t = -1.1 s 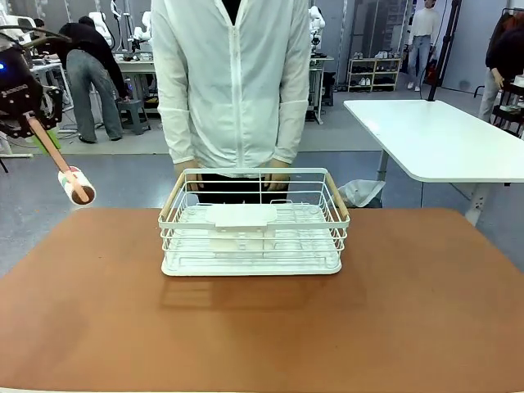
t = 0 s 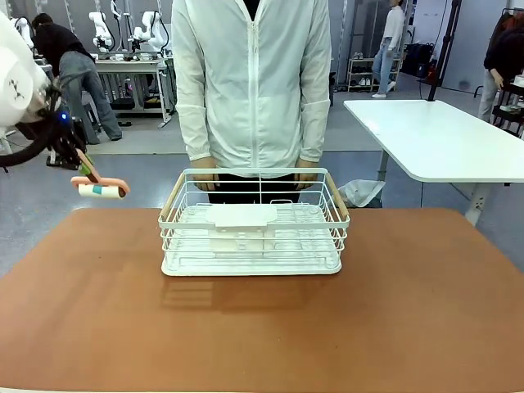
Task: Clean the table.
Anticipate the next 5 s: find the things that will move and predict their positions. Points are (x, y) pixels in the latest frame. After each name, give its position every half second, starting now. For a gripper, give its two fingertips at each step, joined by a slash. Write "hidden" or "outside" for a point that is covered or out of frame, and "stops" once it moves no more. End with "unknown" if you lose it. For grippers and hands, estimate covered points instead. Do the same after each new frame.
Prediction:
pink-handled lint roller: (97, 181) (101, 197) (108, 208) (109, 217) (110, 224) (110, 227) (108, 234) (107, 238) stops
robot's left gripper: (89, 165)/(86, 172) (91, 182)/(88, 188) (100, 194)/(97, 200) (104, 207)/(100, 213) (103, 200)/(92, 221) (102, 194)/(87, 221) (97, 197)/(78, 223) stops

